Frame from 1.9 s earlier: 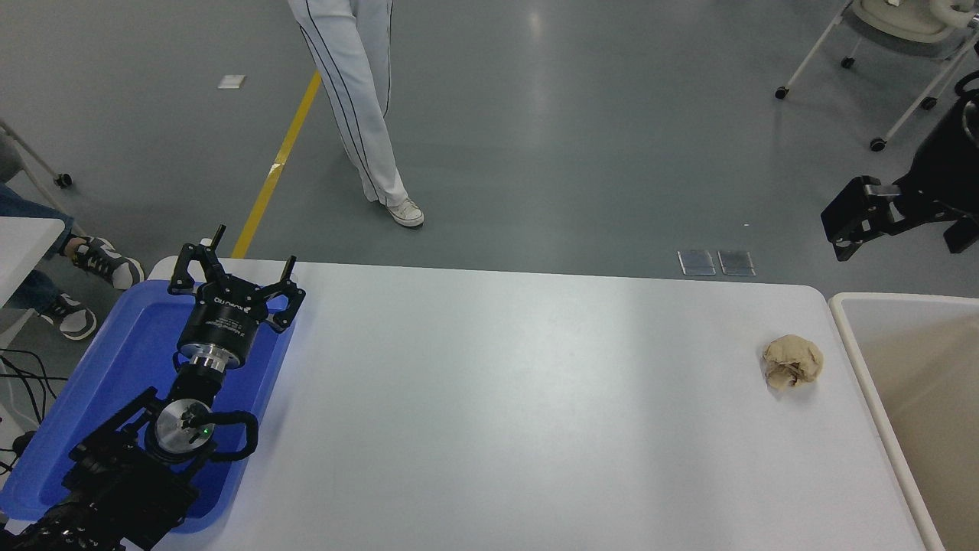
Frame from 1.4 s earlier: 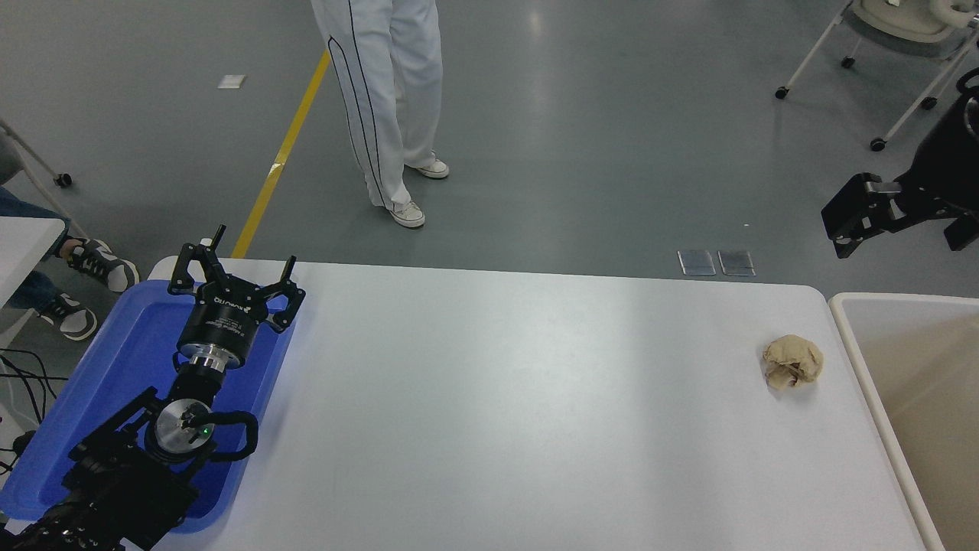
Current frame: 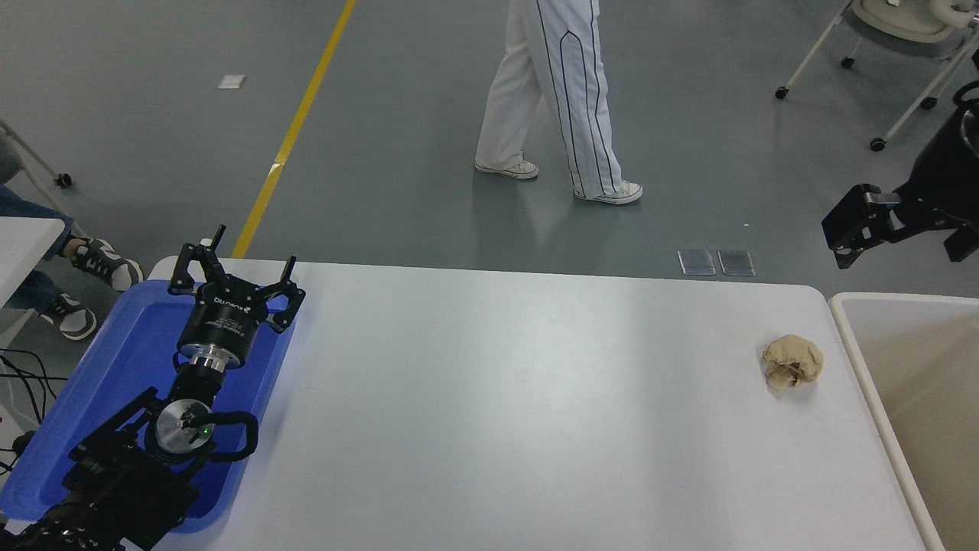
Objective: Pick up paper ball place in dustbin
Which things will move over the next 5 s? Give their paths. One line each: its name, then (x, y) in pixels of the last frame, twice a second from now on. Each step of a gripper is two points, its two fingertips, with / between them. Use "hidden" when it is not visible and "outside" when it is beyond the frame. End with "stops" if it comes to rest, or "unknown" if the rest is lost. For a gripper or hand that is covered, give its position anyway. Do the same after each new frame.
robot's right gripper: (847, 257)/(952, 251) (842, 258)/(946, 253) (842, 260)/(945, 256) (849, 291)/(949, 289) (853, 293)/(944, 299) (827, 303)/(907, 311) (816, 314)/(890, 324) (780, 319)/(847, 329) (768, 321)/(831, 331) (775, 335)/(837, 348) (776, 351)/(837, 367)

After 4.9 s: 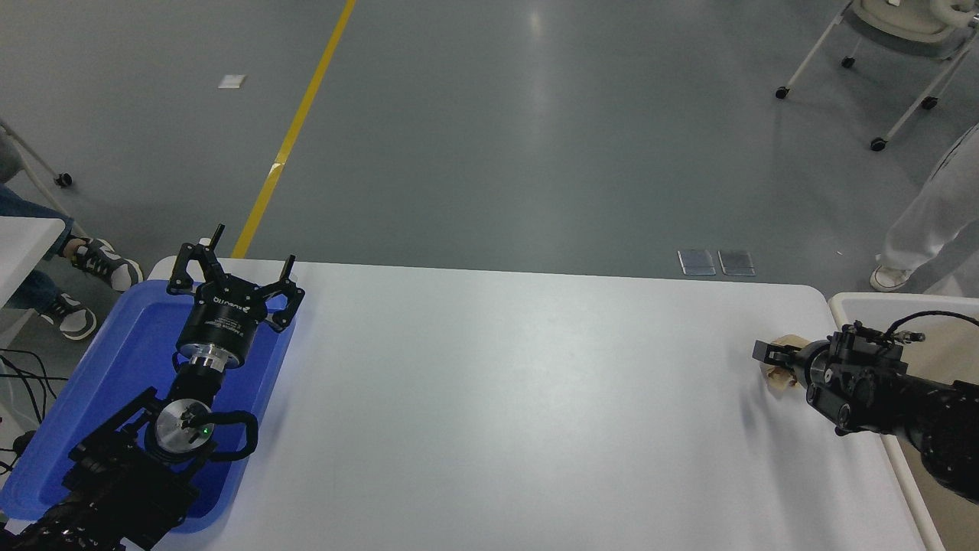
crumpled brown paper ball: (792, 361) (792, 361) (788, 362) (780, 364) (780, 364) (804, 363) (810, 364) (839, 313) (861, 252) (905, 268) (971, 298)
robot's right gripper: (775, 350)/(837, 366) (776, 347)/(837, 365) (784, 346)/(818, 357) (787, 367)/(787, 367) (790, 367)/(790, 367) (822, 364)/(822, 364) (826, 354)/(826, 354) (863, 287)/(863, 287) (883, 236)/(883, 236) (914, 242)/(914, 242) outside

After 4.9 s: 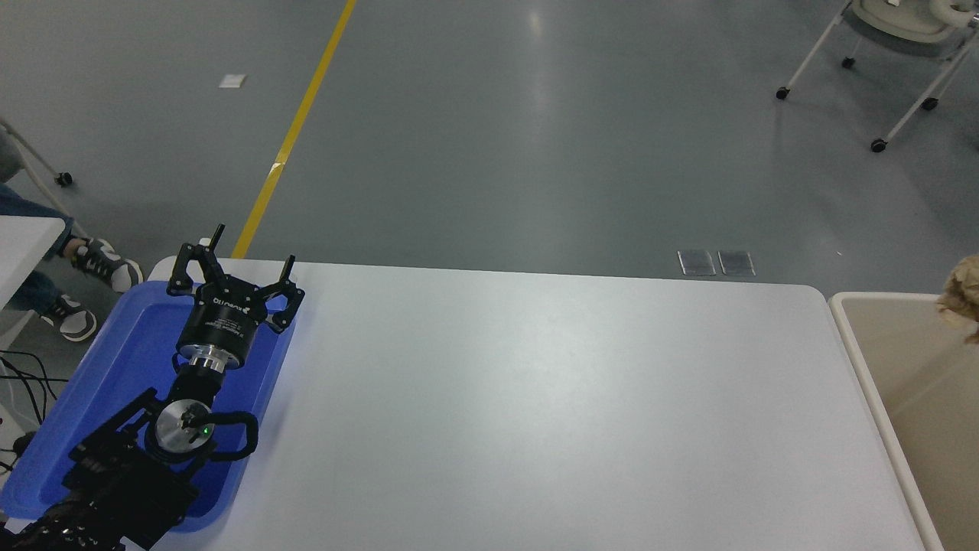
crumpled brown paper ball: (971, 298) hidden hidden hidden hidden hidden hidden hidden (962, 456) hidden hidden
robot's right gripper: outside outside outside outside outside outside outside outside outside outside outside/(977, 355)

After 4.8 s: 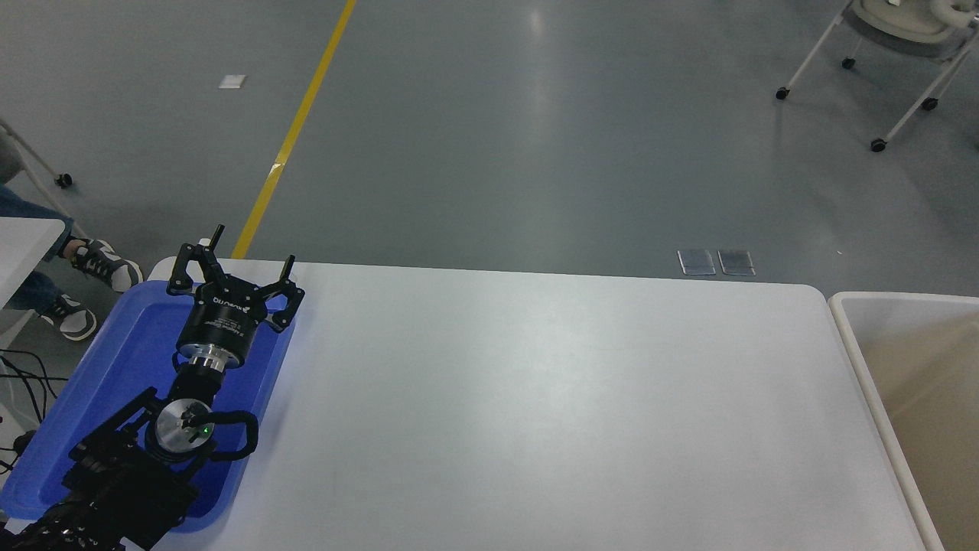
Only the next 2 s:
robot's right gripper: outside (931, 248)/(894, 302) (836, 218)/(793, 267) (809, 225)/(759, 268) (810, 238)/(756, 277)

